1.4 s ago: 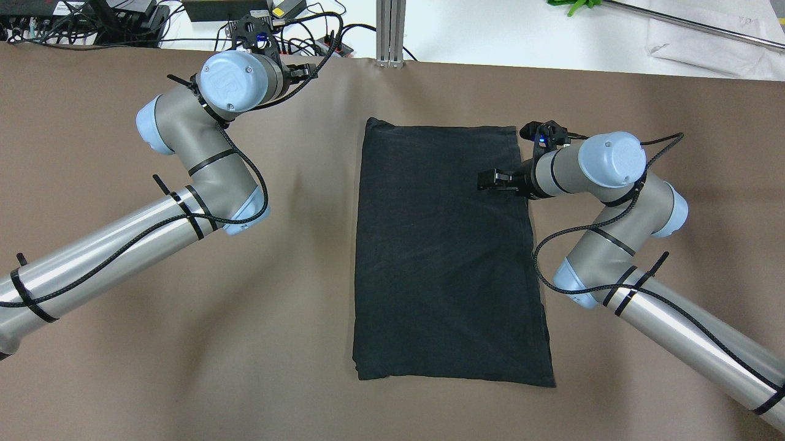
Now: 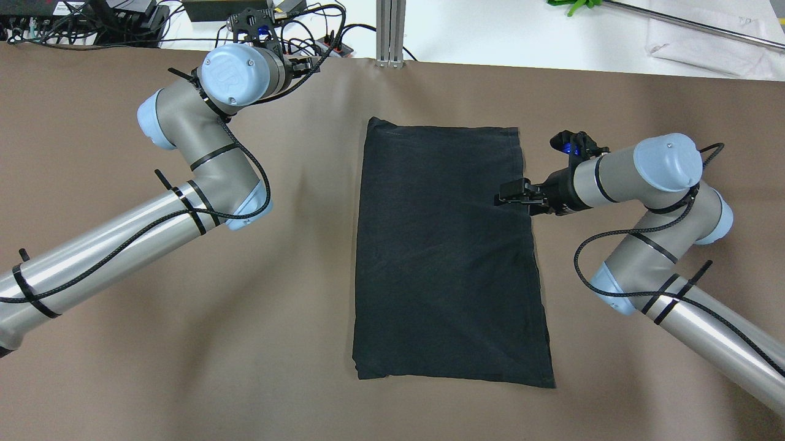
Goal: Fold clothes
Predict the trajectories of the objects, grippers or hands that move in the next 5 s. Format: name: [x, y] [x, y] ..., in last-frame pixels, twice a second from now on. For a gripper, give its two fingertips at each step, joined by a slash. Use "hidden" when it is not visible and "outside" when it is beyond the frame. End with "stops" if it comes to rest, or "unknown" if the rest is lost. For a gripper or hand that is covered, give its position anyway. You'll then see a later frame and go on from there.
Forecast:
robot's right gripper: [496, 203]/[528, 213] [489, 249]/[521, 265] [494, 293]/[526, 307] [491, 304]/[524, 317] [490, 302]/[522, 315] [492, 286]/[524, 298] [492, 266]/[524, 275] [496, 270]/[528, 279] [493, 274]/[525, 283] [500, 283]/[531, 297] [523, 312]/[554, 329]

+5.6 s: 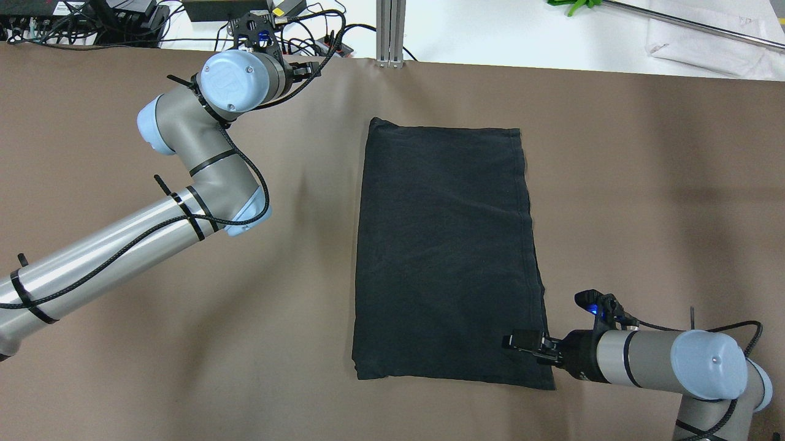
robot's left gripper: [269, 77]/[309, 71] [269, 80]/[309, 73] [269, 80]/[309, 74] [271, 81]/[311, 74] [284, 90]/[324, 83] [314, 153]/[352, 134] [307, 253]/[341, 233] [319, 318]/[355, 303] [325, 348]/[361, 336] [335, 355]/[368, 344] [351, 349]/[373, 341]
robot's right gripper: [505, 342]/[537, 356] [490, 351]/[523, 365] [469, 344]/[502, 358] [470, 345]/[482, 350] [471, 344]/[474, 346] [470, 337]/[473, 338] [467, 331]/[470, 332] stops

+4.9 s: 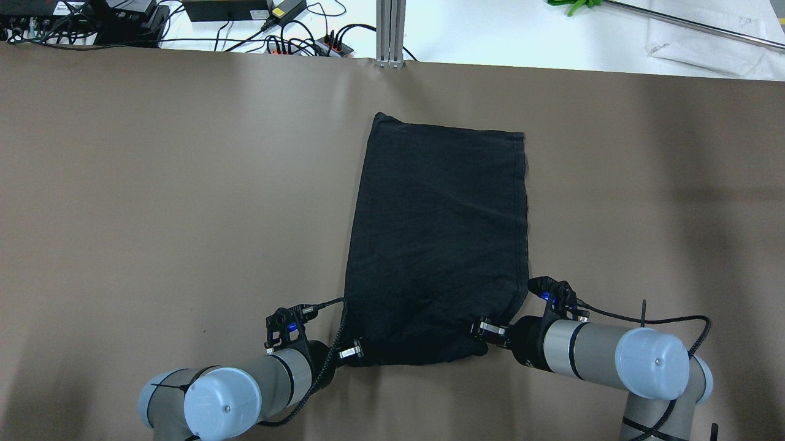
black folded garment: [438, 245] [438, 268] [438, 291] [438, 311] [433, 282] [427, 255] [425, 242] [423, 233] [423, 229] stops
robot's left gripper: [348, 350]/[371, 343] [366, 340]/[368, 339] [357, 359]/[359, 359] [371, 402]/[373, 401] [353, 342]/[355, 341] [345, 255]/[347, 254] [357, 190]/[359, 189] [357, 165]/[359, 164] [365, 161]/[367, 160] [333, 136]/[361, 119] [300, 115]/[336, 98]
robot's right gripper: [466, 329]/[469, 330] [468, 330]/[470, 331] [497, 370]/[499, 371] [504, 398]/[507, 399] [495, 366]/[498, 367] [467, 291]/[470, 293] [475, 249]/[477, 251] [471, 225]/[473, 226] [468, 207]/[476, 212] [462, 186]/[494, 204] [440, 179]/[478, 196]

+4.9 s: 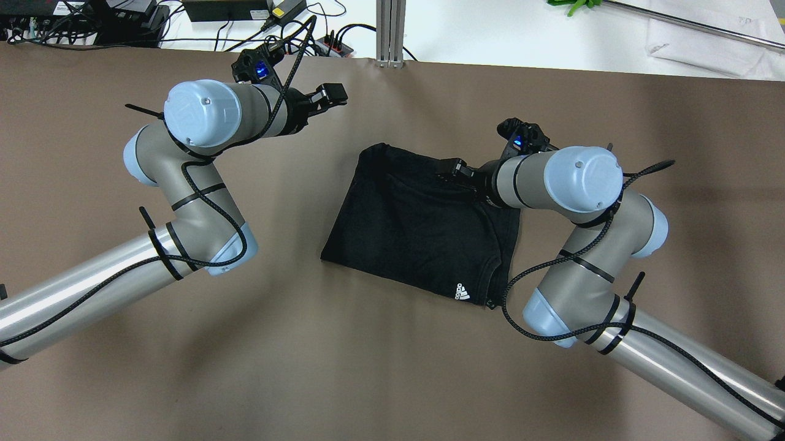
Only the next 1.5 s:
robot's left gripper: [309, 118]/[344, 99] [241, 85]/[282, 75] [122, 37]/[170, 39] [9, 10]/[68, 26]
robot's right gripper: [441, 177]/[476, 196] [516, 164]/[558, 165] [713, 156]/[756, 135] outside

